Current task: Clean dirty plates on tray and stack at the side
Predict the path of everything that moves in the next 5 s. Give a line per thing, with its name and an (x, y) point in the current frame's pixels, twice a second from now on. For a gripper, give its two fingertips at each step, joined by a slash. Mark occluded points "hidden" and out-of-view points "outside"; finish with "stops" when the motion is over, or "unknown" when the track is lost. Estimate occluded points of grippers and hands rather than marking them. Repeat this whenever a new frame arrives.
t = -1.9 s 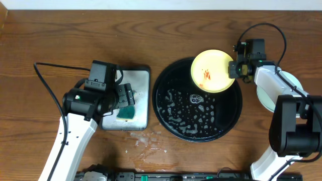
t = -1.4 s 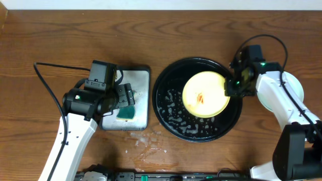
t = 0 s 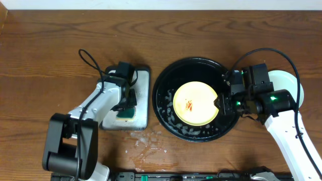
green and yellow sponge: (126, 107) (126, 107) (125, 107) (150, 101) (174, 95) (188, 94) (194, 98) (200, 101) (198, 101) (194, 100) (192, 100)
robot's left gripper: (121, 106)/(128, 104) (116, 107)/(130, 106) (126, 107)/(127, 107) (127, 100)/(128, 100) (167, 89)/(168, 89) (196, 103)/(197, 103) (178, 102)/(179, 102) (198, 99)/(199, 99) (196, 110)/(197, 110) (174, 99)/(175, 100) (193, 98)/(194, 98)
robot's right gripper: (215, 103)/(223, 102) (215, 103)/(223, 102) (217, 103)/(225, 102) (214, 100)/(221, 100) (217, 103)/(217, 103) (217, 104)/(217, 104) (217, 105)/(217, 105) stops

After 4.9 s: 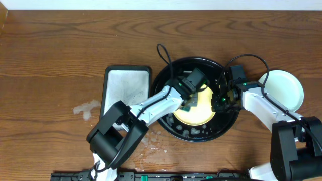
yellow plate: (194, 104) (194, 104) (194, 104) (194, 104) (199, 104) (207, 104) (199, 106) (199, 107) (200, 106) (203, 98) (200, 93)
green and yellow sponge: (190, 99) (199, 106) (193, 111) (172, 101) (149, 102) (123, 109) (119, 109) stops
robot's left gripper: (188, 97)/(189, 97) (200, 107)/(201, 107) (189, 112)/(190, 112) (171, 98)/(172, 98) (129, 92)/(131, 92) (114, 104)/(125, 101) (109, 104)/(128, 99) stops
robot's right gripper: (215, 107)/(215, 107) (216, 106)/(216, 106) (216, 107)/(216, 107) (216, 107)/(216, 107) (227, 102)/(227, 102) (227, 97)/(227, 97) (222, 102)/(222, 102) (219, 103)/(222, 103) (219, 104)/(219, 104) (226, 92)/(226, 92) (215, 93)/(215, 93)

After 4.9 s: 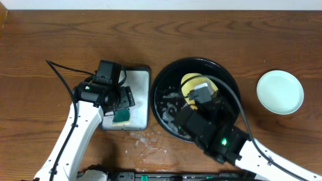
yellow plate: (200, 92) (199, 95) (200, 95) (200, 95) (200, 95) (199, 94) (221, 82) (259, 81) (280, 92) stops
robot's right gripper: (218, 92)/(218, 92) (213, 94)/(213, 94) (213, 94)/(213, 94) (213, 94)/(213, 94) (213, 94)/(213, 94) (213, 94)/(213, 94) (240, 84)/(240, 84) (301, 91)/(301, 91) (296, 85)/(307, 102) (231, 90)/(250, 89) (216, 109)/(235, 101)

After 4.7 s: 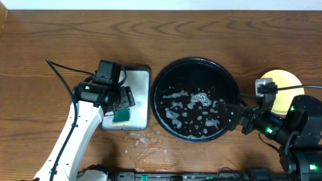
robot's left gripper: (108, 104)/(129, 99) (108, 105)/(129, 99) (108, 104)/(129, 99) (108, 104)/(129, 99) (108, 104)/(129, 99) (107, 103)/(121, 99) (80, 101)/(103, 92) (87, 103)/(110, 99) (90, 105)/(112, 101) stops
robot's right gripper: (217, 103)/(236, 96) (216, 112)/(238, 99) (223, 119)/(250, 108) (223, 108)/(250, 99) stops

